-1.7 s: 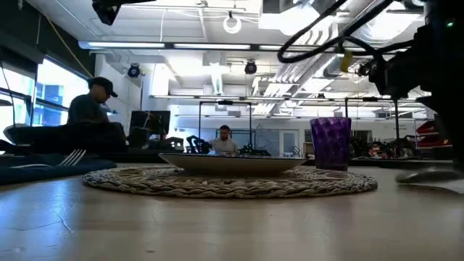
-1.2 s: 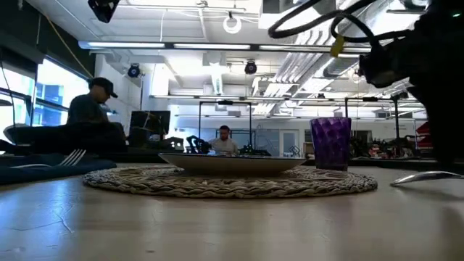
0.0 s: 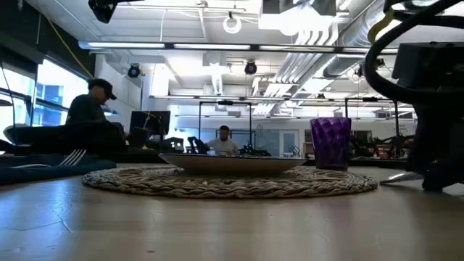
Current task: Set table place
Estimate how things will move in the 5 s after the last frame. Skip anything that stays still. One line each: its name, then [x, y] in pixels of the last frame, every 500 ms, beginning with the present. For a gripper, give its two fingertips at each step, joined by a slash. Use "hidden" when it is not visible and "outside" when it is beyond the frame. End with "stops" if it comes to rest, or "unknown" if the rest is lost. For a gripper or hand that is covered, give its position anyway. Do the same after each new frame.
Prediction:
silver spoon: [419, 178] [416, 169] [414, 161] [415, 155] [432, 163] [450, 171] [450, 171] [441, 173] [442, 173] [439, 172] [438, 172]
right gripper: [431, 188]/[440, 180] [423, 180]/[434, 172] [416, 171]/[427, 165] [413, 164]/[425, 160] [427, 166]/[443, 166] [442, 168]/[460, 173] outside outside [460, 174]/[463, 171] [457, 177]/[463, 174] [455, 179]/[463, 175]

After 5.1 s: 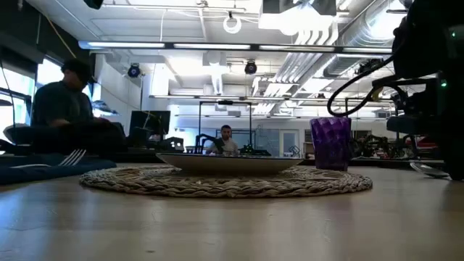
silver table knife: hidden hidden hidden hidden hidden [454, 25] [424, 157] [407, 192] [397, 195] stops
left gripper: outside outside outside outside outside outside outside outside [288, 96]/[280, 104] [370, 160]/[354, 164] [387, 196]/[366, 191]
right gripper: [455, 179]/[463, 175] outside outside outside outside outside [463, 185]/[463, 178] [460, 189]/[463, 182] [457, 183]/[462, 177] outside outside

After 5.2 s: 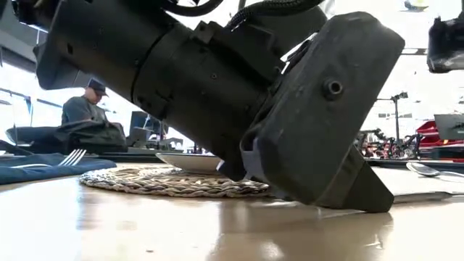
silver table knife: [397, 198] [397, 198] [397, 197] [400, 203] [403, 203] [403, 203] [401, 202] [400, 202] [404, 205] [408, 200] [410, 196]
left gripper: [389, 204]/[366, 197] [389, 205]/[367, 198] [390, 205]/[369, 199] [396, 204]/[377, 202] [400, 205]/[380, 203] [399, 205]/[380, 203] [392, 206]/[375, 202] [400, 208]/[380, 203] [406, 208]/[384, 204] [417, 203]/[384, 204] [426, 196]/[394, 203]

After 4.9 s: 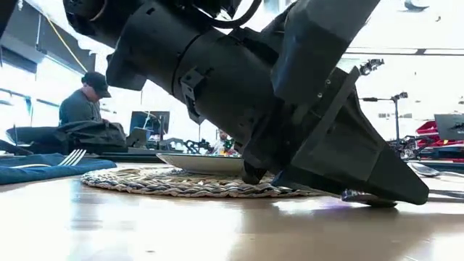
silver table knife: [410, 196] [410, 194] [409, 198] [409, 202] [407, 201] [408, 183] [405, 130] [399, 94] hidden hidden hidden
left gripper: [424, 197]/[392, 203] [435, 193]/[403, 205] [434, 189]/[420, 196] [463, 204]/[415, 214] [431, 210]/[412, 213] [435, 187]/[418, 190] [416, 130]/[404, 135] [381, 100]/[370, 104] outside outside outside

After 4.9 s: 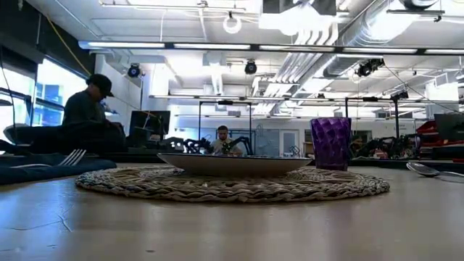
silver table knife: hidden hidden hidden hidden [415, 33] [411, 42] [426, 94] [425, 88] hidden hidden hidden
left gripper: outside outside outside outside outside [173, 33]/[164, 41] [189, 72]/[182, 82] [206, 56]/[202, 69] outside outside outside
right gripper: outside outside outside outside [389, 31]/[400, 32] [391, 49]/[403, 48] [405, 104]/[421, 102] [405, 99]/[419, 96] outside outside outside

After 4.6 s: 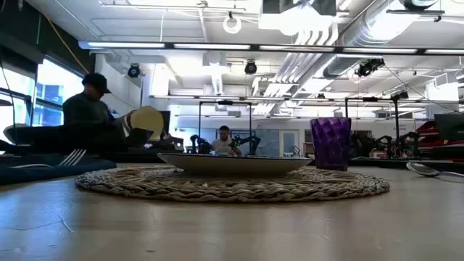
silver table knife: hidden hidden hidden hidden hidden [419, 112] hidden hidden hidden [448, 199] [437, 205]
left gripper: outside outside outside outside outside outside outside [411, 72]/[402, 93] [463, 118]/[455, 138] [463, 157]/[446, 167] [424, 171]/[400, 177]

